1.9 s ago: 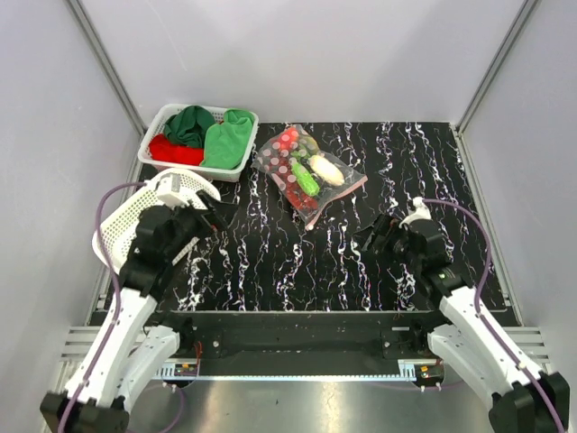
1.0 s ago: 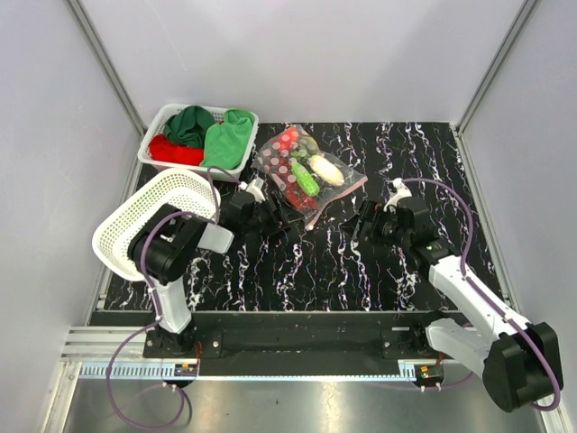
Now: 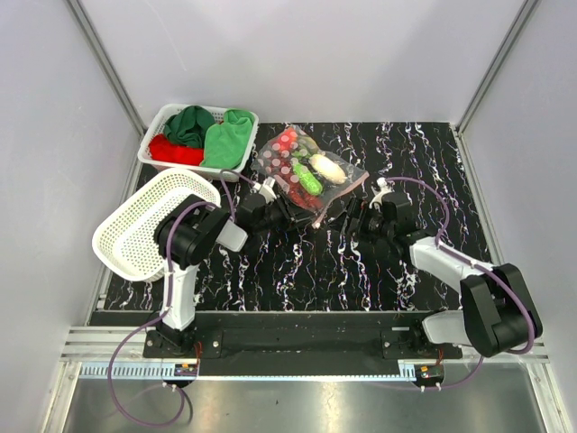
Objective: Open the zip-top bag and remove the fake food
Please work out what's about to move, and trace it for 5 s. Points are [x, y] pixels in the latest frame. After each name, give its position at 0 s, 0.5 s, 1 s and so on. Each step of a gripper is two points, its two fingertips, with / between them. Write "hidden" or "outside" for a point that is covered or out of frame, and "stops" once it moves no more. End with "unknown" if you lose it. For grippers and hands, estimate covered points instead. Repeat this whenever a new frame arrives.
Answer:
clear polka-dot zip-top bag: [308, 173] [311, 176] [314, 179] [316, 180] [316, 181] [317, 181] [318, 182] [319, 182] [320, 182] [320, 183] [318, 190]
red toy lobster: [294, 185] [296, 188] [299, 191] [300, 192] [300, 193] [301, 194] [303, 195] [306, 196] [307, 197] [307, 197] [305, 202]
white toy radish: [325, 167] [328, 169] [330, 171] [332, 174] [332, 175] [333, 176] [334, 176] [335, 176] [335, 175] [335, 176] [335, 182]
green toy cucumber: [307, 179] [310, 181] [313, 184] [314, 186] [315, 187] [317, 189] [318, 190] [320, 190] [321, 190] [321, 191] [319, 196]
red-orange toy fruit: [286, 140] [286, 146] [287, 152] [288, 155] [288, 155] [288, 156] stops
yellow toy fruit: [309, 144] [309, 149] [311, 154] [312, 157] [312, 157] [312, 158] stops
left gripper: [312, 215]/[308, 222] [317, 215]/[314, 221] [321, 216]/[318, 221] [323, 217]/[320, 222] [324, 216]/[321, 223] [326, 219]/[323, 226] [329, 222]/[326, 228] [338, 220]/[334, 228] [336, 223]/[334, 228] [336, 224]/[334, 228] [330, 231]/[328, 234]
right gripper: [328, 222]/[342, 235] [325, 223]/[340, 233] [321, 224]/[336, 233] [321, 226]/[334, 235] [322, 227]/[334, 235] [324, 225]/[335, 234] [329, 225]/[338, 232] [335, 226]/[341, 232] [336, 226]/[341, 231] stops

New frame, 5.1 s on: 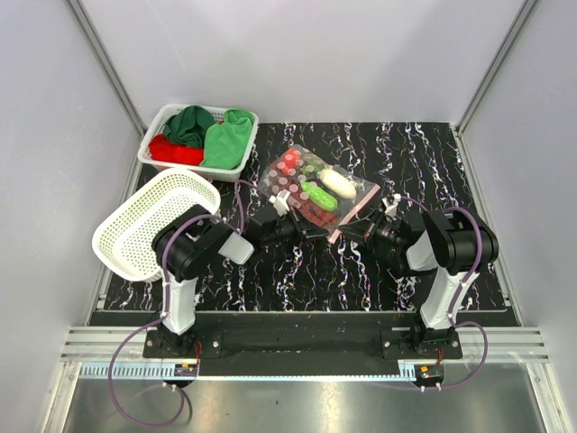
clear polka-dot zip-top bag: [318, 190] [316, 198] [316, 196] [326, 203] [326, 204] [326, 204] [326, 204] [326, 204] [357, 186] [371, 190] [378, 206]
red toy lobster: [305, 203] [301, 209] [298, 207] [311, 216] [313, 217] [313, 217] [313, 217] [313, 217] hidden [354, 199] [379, 221]
white toy radish: [335, 182] [335, 191] [333, 193] [345, 191] [346, 191] [346, 191] [346, 191] [346, 191] [366, 167] [372, 172] [371, 188]
green toy cucumber: [319, 197] [315, 202] [311, 201] [330, 210] [332, 211] [332, 211] [332, 211] [332, 211] [348, 192] [348, 191] hidden
red-orange toy fruit: [289, 161] [296, 167] [296, 166] [298, 168] [298, 169] [298, 169] [298, 169] [298, 169] hidden hidden [401, 225]
yellow toy fruit: [313, 163] [317, 170] [317, 170] [321, 169] [321, 169] [321, 169] [321, 169] [321, 169] hidden hidden [405, 191]
left gripper: [329, 232]/[327, 235] [311, 237]/[309, 240] [302, 235]/[300, 238] [306, 234]/[301, 240] [364, 225]/[353, 242] [363, 230]/[349, 250] [361, 232]/[347, 251] [360, 233]/[346, 252] [357, 207]/[349, 232] [345, 198]/[338, 217] [336, 202]/[328, 213]
right gripper: [339, 227]/[342, 231] [357, 216]/[359, 219] [371, 201]/[373, 205] [381, 199]/[393, 208] [386, 221]/[393, 235] [375, 231]/[381, 241] [373, 226]/[379, 237] [376, 220]/[381, 232] [387, 175]/[391, 181] [380, 167]/[385, 172] [372, 166]/[376, 171]

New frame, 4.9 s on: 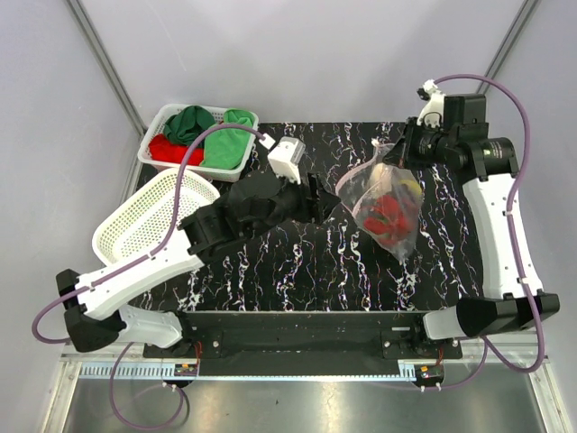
clear polka-dot zip-top bag: [383, 200] [365, 221] [355, 231] [354, 232] [353, 233] [346, 227] [342, 226] [345, 231] [349, 234] [349, 237] [352, 240]
red toy lobster: [384, 216] [366, 232] [357, 239] [355, 240] [355, 241] [350, 237] [346, 236] [347, 241] [349, 242] [346, 240] [341, 245]
white toy radish: [379, 181] [354, 204] [338, 214] [335, 216] [335, 218] [331, 210] [329, 208] [330, 217] [332, 221] hidden [333, 229]
green toy cucumber: hidden [361, 253] [356, 253] [352, 253] [352, 252] [349, 246] [345, 244] [348, 250] [353, 256] [354, 259] [354, 263]
red-orange toy fruit: [403, 226] [397, 222] [388, 220] [382, 220] [379, 218] [371, 220] [366, 221] [369, 222] [373, 224] [376, 227] [375, 229]
yellow toy fruit: [411, 189] [389, 197] [373, 202] [368, 203] hidden hidden [341, 193] [337, 199] hidden hidden hidden
left gripper: [341, 198]/[332, 211] [325, 209]/[318, 219] [324, 221]/[318, 231] [330, 228]/[324, 241] [335, 232]/[329, 244] [334, 222]/[329, 232] [331, 220]/[326, 230] [330, 232]/[325, 241] [333, 235]/[328, 241] [333, 218]/[327, 223] [324, 221]/[319, 227]
right gripper: [383, 158]/[387, 162] [347, 186]/[350, 190] [330, 198]/[333, 203] [328, 200]/[331, 204] [328, 203]/[331, 207] [332, 207]/[335, 211] [335, 206]/[339, 210] [334, 204]/[338, 208] [334, 208]/[337, 211] stops

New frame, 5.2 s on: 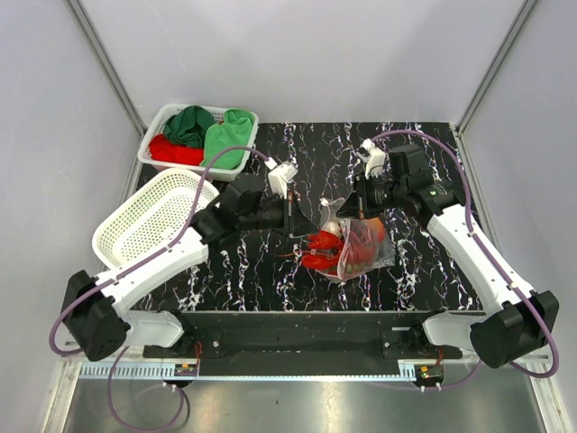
red toy lobster: [339, 249] [344, 253] [347, 252] [334, 246] [311, 244] [292, 229] [220, 193] [168, 204] [150, 217] [160, 214] [160, 222]
green toy cucumber: [354, 264] [357, 265] [359, 265] [363, 256] [360, 254] stops
left gripper: [319, 229]/[315, 235] [331, 243]/[326, 249] [332, 248]/[327, 253] [316, 240]/[312, 247] [287, 242]/[284, 249] [254, 240]/[251, 247] [208, 203]/[204, 211] [177, 197]/[171, 204] [184, 203]/[176, 212] [197, 197]/[186, 202] [250, 205]/[242, 213]

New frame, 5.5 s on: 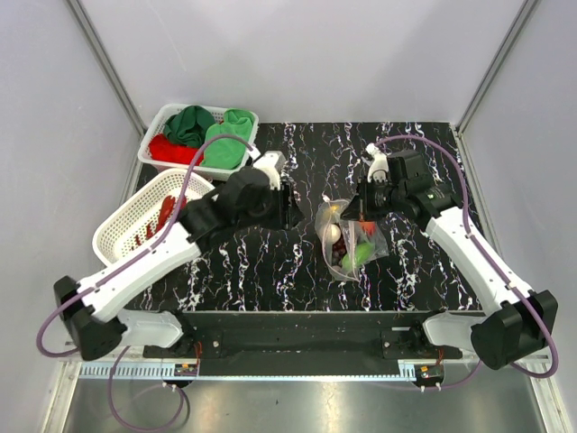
clear polka-dot zip-top bag: [349, 238] [351, 238] [352, 238] [352, 235] [352, 234] [352, 233] [353, 230] stops
red-orange toy fruit: [366, 225] [367, 225] [368, 225] [371, 226] [373, 226] [375, 226] [379, 226] [380, 228] [381, 229] [384, 228] [386, 230]
left gripper: [304, 213]/[298, 224] [343, 233]/[337, 242] [351, 231]/[344, 245] [350, 225]/[343, 239] [351, 220]/[345, 237] [355, 222]/[349, 239] [358, 218]/[351, 235] [356, 219]/[349, 237] [355, 217]/[349, 236] [360, 212]/[354, 230] [362, 209]/[355, 225]
right gripper: [340, 216]/[343, 219] [339, 214]/[343, 217] [341, 213]/[344, 217] [341, 212]/[344, 216] [342, 211]/[345, 214] [345, 209]/[348, 213] [349, 207]/[352, 211] [345, 211]/[349, 214] [345, 213]/[349, 216] [351, 211]/[354, 214] [345, 214]/[349, 217]

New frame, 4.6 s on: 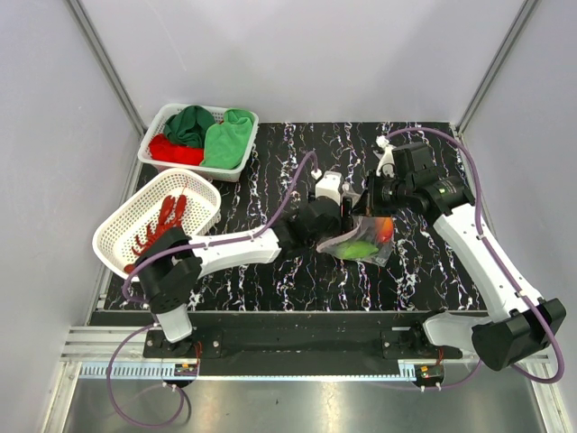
white toy radish: hidden hidden hidden [352, 219] [317, 212] [206, 186] [180, 215] [191, 226] stops
green toy cucumber: [356, 250] [354, 249] [354, 249] [360, 256] stops
left gripper: [361, 212]/[354, 229] [362, 209]/[355, 225] [361, 209]/[354, 225] [353, 213]/[347, 230] [313, 204]/[308, 223] [203, 182]/[203, 200] [179, 204]/[173, 220] [209, 199]/[197, 217] [322, 219]/[316, 226] [350, 224]/[344, 239] [357, 223]/[349, 242]

